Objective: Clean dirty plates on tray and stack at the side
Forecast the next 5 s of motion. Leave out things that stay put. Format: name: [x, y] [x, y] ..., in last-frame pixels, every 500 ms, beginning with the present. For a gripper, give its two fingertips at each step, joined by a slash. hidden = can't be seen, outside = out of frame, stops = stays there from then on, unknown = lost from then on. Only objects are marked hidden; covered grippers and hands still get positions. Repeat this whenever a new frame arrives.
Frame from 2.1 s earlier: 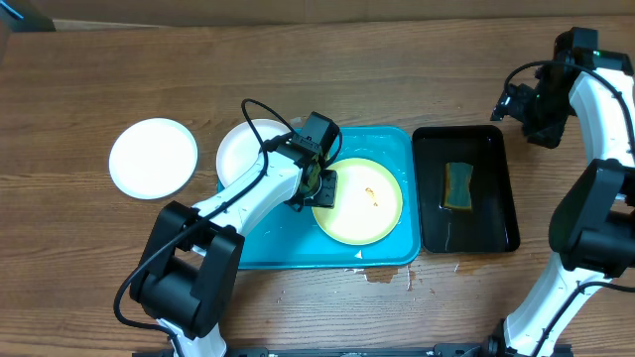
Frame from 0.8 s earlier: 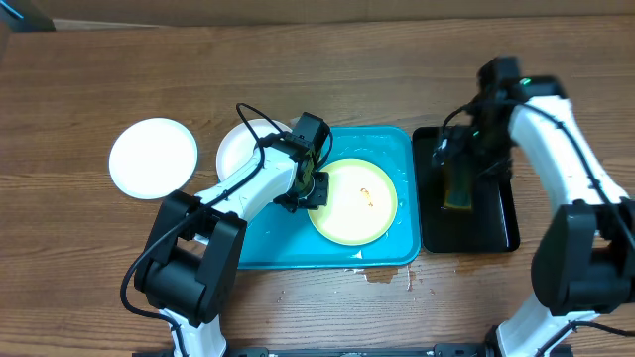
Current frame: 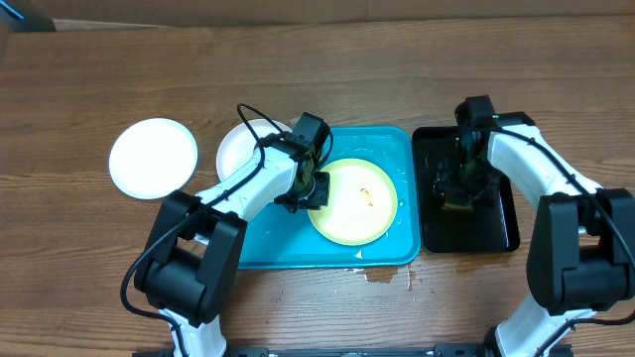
green and yellow sponge: [457, 186] [456, 193] [455, 194] [454, 193] [454, 192] [456, 194] [456, 195] [455, 199] [455, 204] [449, 196] [435, 187]
robot's right gripper: [442, 196]/[473, 204] [452, 209]/[463, 211] [442, 193]/[469, 197] [432, 179]/[473, 186] [438, 178]/[468, 183] [455, 189]/[456, 189] [445, 189]/[474, 193] [450, 195]/[458, 197] [450, 201]/[450, 201] [468, 182]/[468, 182] [479, 185]/[479, 185]

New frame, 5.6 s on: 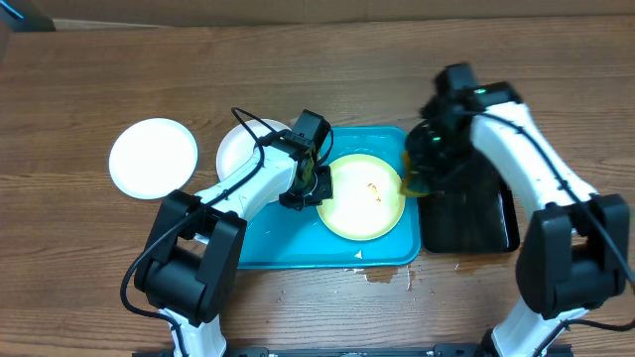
green and yellow sponge: [417, 176] [392, 177] [387, 185] [388, 193] [388, 195] [379, 197] [369, 195] [415, 171] [463, 176] stops
robot's right gripper: [413, 173]/[413, 173] [385, 175]/[385, 175] [390, 179]/[390, 179] [390, 188]/[391, 188] [384, 191]/[388, 190] [375, 196]/[375, 196] [360, 201]/[360, 201] [423, 165]/[423, 165] [456, 170]/[472, 175] [476, 130]/[520, 146] [521, 126]/[563, 150]

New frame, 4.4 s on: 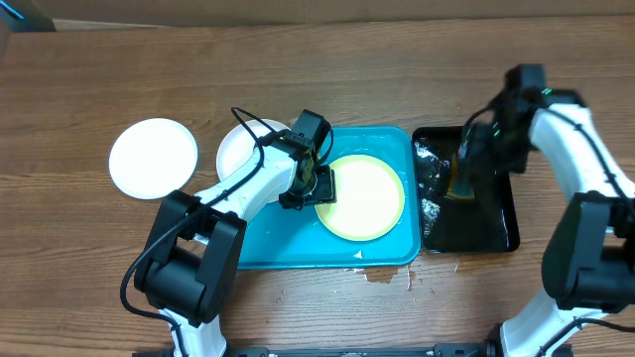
yellow plate: [360, 197] [358, 196] [346, 187] [346, 176] [395, 160] [443, 143] [480, 137] [486, 141] [483, 143] [418, 132] [315, 112]
robot's left gripper: [304, 201]/[329, 198] [314, 202]/[328, 201] [307, 206]/[307, 206] [295, 169]/[295, 169] [339, 140]/[339, 140] [400, 144]/[400, 144] [442, 132]/[442, 132] [455, 135]/[455, 135] [458, 132]/[458, 132] [401, 121]/[401, 121] [261, 112]/[261, 112]
robot's right gripper: [461, 148]/[500, 161] [521, 126]/[563, 150] stops

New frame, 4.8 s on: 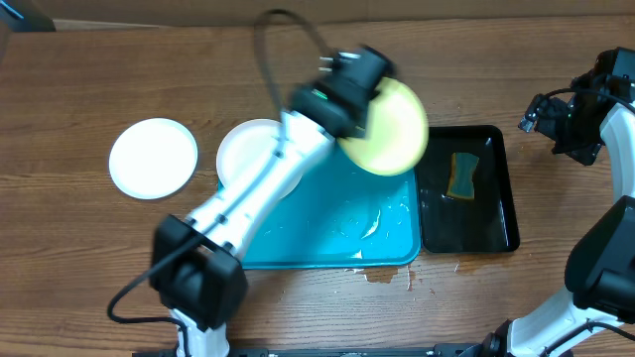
yellow plate: [383, 127] [245, 114] [161, 133] [158, 144] [154, 155] stops
white plate with sauce stain: [260, 161] [260, 161] [260, 161] [260, 161] [260, 161] [260, 161] [261, 161] [261, 161] [274, 164] [306, 180] [322, 186]
robot's left gripper: [329, 113]/[329, 113] [184, 129]/[184, 129] [105, 163]/[105, 163] [105, 165]/[106, 165] [108, 179]/[138, 148] [168, 179]/[204, 154] [197, 169]/[224, 160] [214, 177]/[222, 175] [229, 174]/[229, 174] [261, 186]/[262, 186] [275, 196]/[302, 196]

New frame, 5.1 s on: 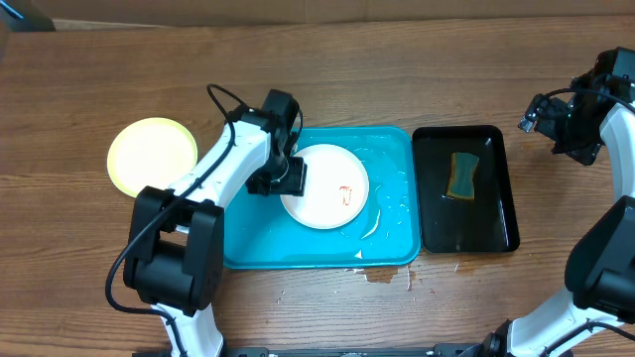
robot's left gripper: [270, 191]/[298, 191] [275, 175]/[296, 176] [278, 176]/[295, 177] [281, 179]/[290, 180] [286, 179]/[286, 179] [285, 179]/[287, 179] [284, 179]/[288, 179] [281, 179]/[288, 179] stops
robot's right gripper: [521, 126]/[563, 150] [521, 126]/[563, 150] [521, 126]/[563, 150] [521, 126]/[563, 150] [498, 125]/[527, 148] [461, 168]/[490, 179] [451, 186]/[475, 193] [447, 191]/[476, 200] [456, 185]/[465, 188] [447, 170]/[480, 179] [447, 163]/[480, 173]

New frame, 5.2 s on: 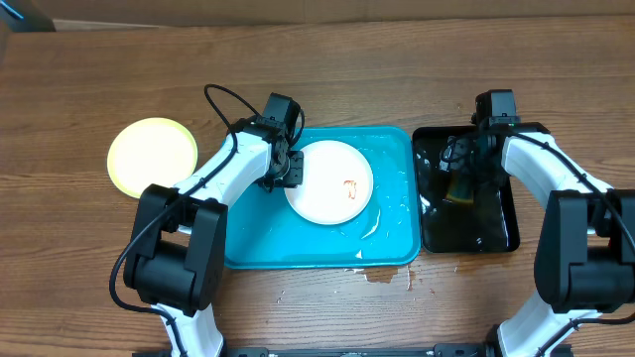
green and yellow sponge: [461, 182] [464, 200] [464, 194] [464, 192] stops
robot's right gripper: [446, 163]/[481, 173] [459, 198]/[474, 202] [455, 187]/[473, 192] [454, 192]/[476, 198] [459, 189]/[470, 192] [444, 187]/[486, 198] [456, 184]/[471, 188] [466, 191]/[466, 191] [471, 185]/[471, 185] stops

